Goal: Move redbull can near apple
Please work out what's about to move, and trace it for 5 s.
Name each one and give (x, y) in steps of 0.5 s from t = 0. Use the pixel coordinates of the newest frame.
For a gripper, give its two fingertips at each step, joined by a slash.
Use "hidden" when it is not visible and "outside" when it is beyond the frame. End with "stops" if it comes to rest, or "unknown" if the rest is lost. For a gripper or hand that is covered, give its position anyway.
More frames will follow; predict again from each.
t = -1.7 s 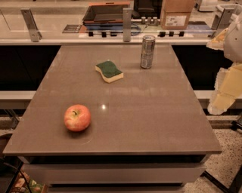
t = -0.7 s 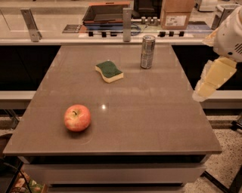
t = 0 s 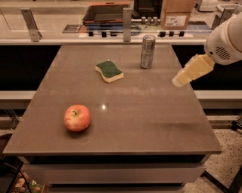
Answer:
robot gripper with yellow fingers: (175, 83)/(207, 38) (172, 74)/(208, 37) (168, 65)/(206, 33) (164, 58)/(201, 29) (157, 54)/(195, 26) (155, 54)/(193, 27) (150, 53)/(186, 29) (144, 54)/(179, 34) (140, 55)/(173, 37) (136, 52)/(168, 36) (135, 49)/(161, 37)

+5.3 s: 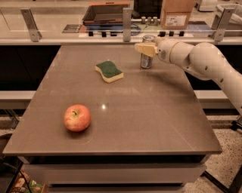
silver Red Bull can: (147, 52) (147, 52) (147, 52) (146, 52) (149, 50) (152, 50) (152, 52) (146, 59) (140, 69) (132, 80) (125, 88)
robot gripper with yellow fingers: (136, 46)/(156, 38) (138, 45)/(153, 39) (139, 45)/(152, 40) (138, 45)/(151, 40) (140, 43)/(154, 38) (143, 43)/(157, 38) (143, 45)/(156, 39) (136, 52)/(151, 45) (129, 63)/(145, 54) (120, 74)/(137, 64) (112, 83)/(129, 72)

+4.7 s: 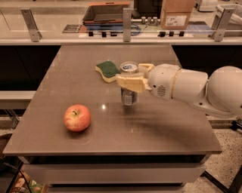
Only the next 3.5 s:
silver Red Bull can: (129, 83) (122, 91) (115, 98) (112, 101) stops
robot gripper with yellow fingers: (117, 78)/(134, 68) (109, 86)/(126, 75) (101, 93)/(119, 82) (98, 97)/(115, 85) (97, 98)/(115, 86) (93, 105)/(118, 82) (90, 112)/(122, 78) (87, 116)/(124, 76)

